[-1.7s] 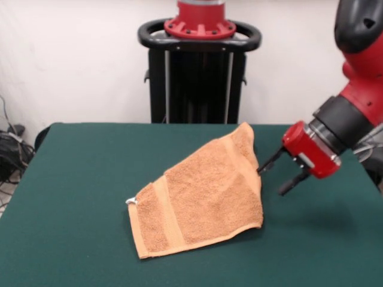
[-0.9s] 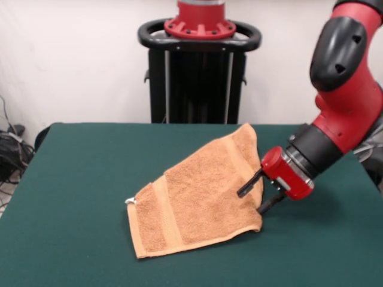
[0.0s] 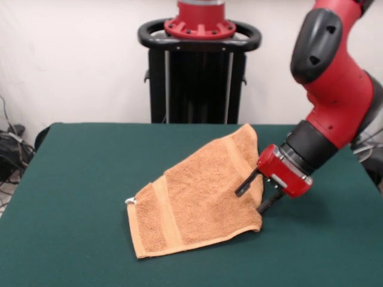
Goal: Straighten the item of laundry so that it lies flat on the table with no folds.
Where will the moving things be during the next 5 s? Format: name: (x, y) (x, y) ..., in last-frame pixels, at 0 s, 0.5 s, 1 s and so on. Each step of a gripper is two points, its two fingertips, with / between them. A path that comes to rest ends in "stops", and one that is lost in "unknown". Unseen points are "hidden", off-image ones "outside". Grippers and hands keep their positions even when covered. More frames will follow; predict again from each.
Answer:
orange towel: (201, 199) (201, 199) (203, 200) (207, 200) (198, 205) (199, 205) (201, 206) (204, 207) (229, 204) (255, 201) (268, 202)
gripper: (255, 209)/(241, 197) (258, 211)/(243, 199) (262, 217)/(247, 207) (267, 214)/(252, 204) (260, 224)/(243, 218) (261, 224)/(244, 220) (265, 223)/(248, 220) (269, 222)/(252, 220) (296, 212)/(279, 211) (323, 189)/(306, 188) (337, 182)/(319, 183)

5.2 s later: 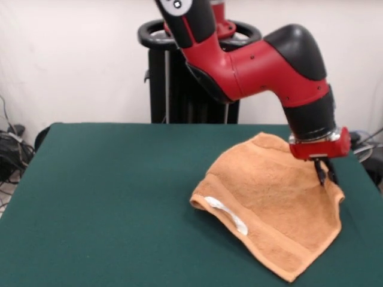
orange towel: (274, 203) (305, 197) (317, 192) (323, 191) (323, 195) (323, 195) (323, 195) (319, 200) (299, 207) (261, 212) (237, 209)
gripper: (346, 181)/(328, 182) (371, 164)/(352, 164) outside/(364, 150) outside/(366, 153) (381, 150)/(360, 149) (360, 154)/(340, 150) (332, 170)/(314, 163) (298, 185)/(281, 177) (284, 194)/(267, 186) (248, 199)/(231, 190) (193, 177)/(176, 169)

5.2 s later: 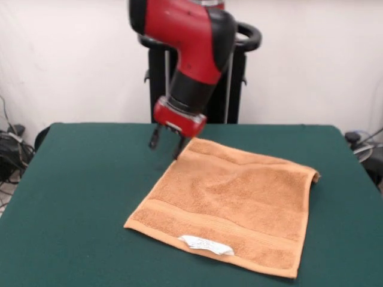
orange towel: (229, 207) (229, 207) (230, 207) (231, 207) (230, 207) (226, 206) (218, 203) (201, 187) (189, 175) stops
gripper: (174, 158)/(158, 150) (173, 140)/(158, 134) (209, 153)/(194, 148) (221, 159)/(206, 154) (218, 158)/(203, 152) (213, 159)/(198, 152) (199, 157)/(184, 150) (163, 143)/(149, 135) (157, 136)/(143, 131) (191, 150)/(175, 146) (222, 154)/(204, 151)

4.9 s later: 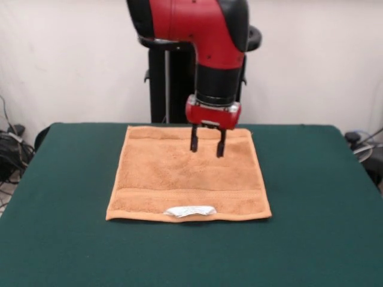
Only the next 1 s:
gripper: (216, 153)/(199, 150) (243, 155)/(223, 151) (267, 136)/(245, 131)

